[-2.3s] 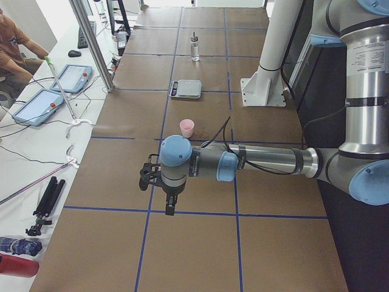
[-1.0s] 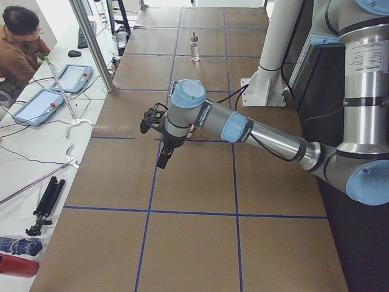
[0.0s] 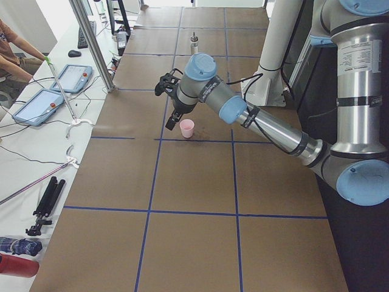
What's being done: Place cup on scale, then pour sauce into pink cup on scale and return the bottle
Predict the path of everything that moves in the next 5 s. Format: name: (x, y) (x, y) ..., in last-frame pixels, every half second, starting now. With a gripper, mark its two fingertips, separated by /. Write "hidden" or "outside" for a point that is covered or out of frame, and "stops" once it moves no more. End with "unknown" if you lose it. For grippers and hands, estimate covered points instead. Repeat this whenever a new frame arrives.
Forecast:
pink cup: (187, 128) (187, 129) (187, 129) (187, 129) (187, 129) (187, 129) (187, 129) (187, 129) (187, 128) (188, 123) (187, 104)
robot's left gripper: (169, 126)/(180, 111) (172, 125)/(175, 109) (185, 123)/(185, 108) (192, 127)/(189, 114) (189, 132)/(187, 119) (188, 136)/(186, 123) (188, 138)/(186, 125) (190, 137)/(188, 125) (190, 135)/(189, 128) (190, 129)/(190, 129) (192, 112)/(192, 112)

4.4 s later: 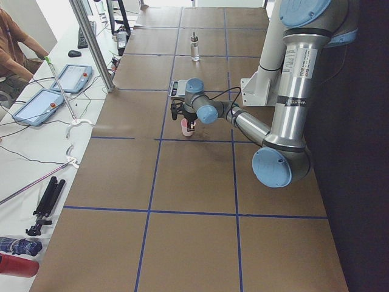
pink cup: (188, 127) (188, 108) (187, 89) (185, 77) (187, 78) (188, 79) (188, 80) (189, 81) (189, 82) (189, 82) hidden
robot's left gripper: (190, 131)/(190, 131) (193, 118)/(193, 117) (190, 91)/(190, 91) (189, 80)/(189, 80) (190, 82)/(190, 81) (192, 83)/(192, 82) (192, 84)/(192, 83) (194, 83)/(189, 74) (194, 84)/(189, 73) (192, 83)/(187, 71) (187, 89)/(184, 77)
robot's right gripper: (194, 1)/outside (193, 0)/outside outside outside outside (194, 4)/(196, 0) (195, 4)/(196, 1) (196, 5)/(197, 2) (200, 15)/(202, 12) (207, 29)/(209, 24) (213, 39)/(214, 33)

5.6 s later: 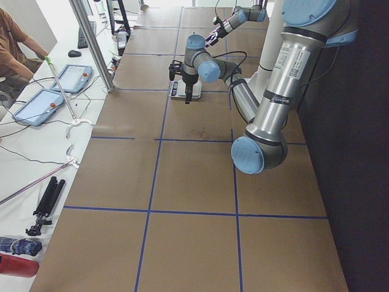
robot's left gripper: (187, 104)/(188, 92) (184, 111)/(186, 99) (184, 111)/(186, 99) (184, 111)/(186, 98) (184, 110)/(186, 98) (184, 110)/(186, 98) (184, 109)/(186, 97) (184, 109)/(186, 97) (184, 109)/(186, 96) stops
robot's right gripper: (207, 46)/(207, 41) (205, 47)/(205, 42) (204, 52)/(203, 46) (202, 54)/(202, 47) (200, 52)/(199, 46) (198, 52)/(198, 46) (196, 51)/(195, 45) (194, 52)/(194, 46) (194, 52)/(194, 46) (192, 50)/(192, 46) (189, 44)/(189, 40)

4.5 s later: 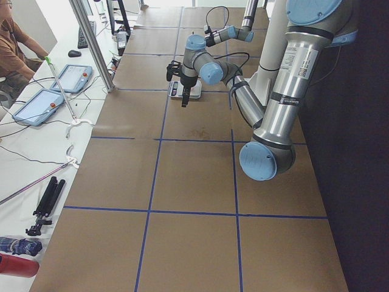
clear glass sauce bottle: (194, 48) (191, 43) (189, 38) (186, 32) (185, 34) (183, 35) (183, 41) (183, 48) (184, 54) stops
robot's left gripper: (184, 106)/(186, 94) (183, 106)/(185, 93) (182, 109)/(184, 97) (176, 116)/(180, 103) (164, 133)/(173, 122) (145, 163)/(161, 153) (136, 185)/(153, 172) (135, 197)/(151, 183) (135, 208)/(150, 192) (135, 212)/(151, 195) (135, 212)/(151, 196)
robot's right gripper: (191, 50)/(191, 46) (189, 44)/(189, 40) (186, 40)/(186, 34) (184, 39)/(183, 31) (182, 39)/(181, 30) (181, 42)/(179, 32) (179, 49)/(177, 40) (179, 57)/(178, 48) (182, 60)/(180, 51) stops

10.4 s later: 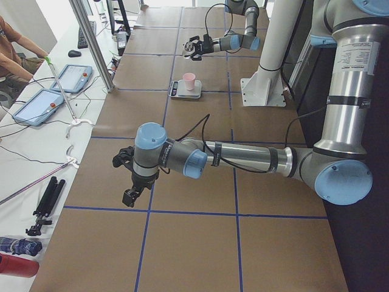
clear glass sauce bottle: (189, 49) (191, 47) (191, 46) (191, 44) (191, 43) (191, 41) (191, 42) stops
robot's left gripper: (132, 204)/(148, 189) (132, 203)/(148, 187) (132, 202)/(148, 187) (131, 200)/(148, 185) (131, 199)/(148, 184) stops
robot's right gripper: (186, 55)/(185, 45) (189, 52)/(188, 45) (187, 48)/(188, 42) (188, 46)/(190, 41) (188, 43)/(190, 38) (188, 43)/(190, 38) (188, 44)/(190, 40) (189, 46)/(191, 41) stops

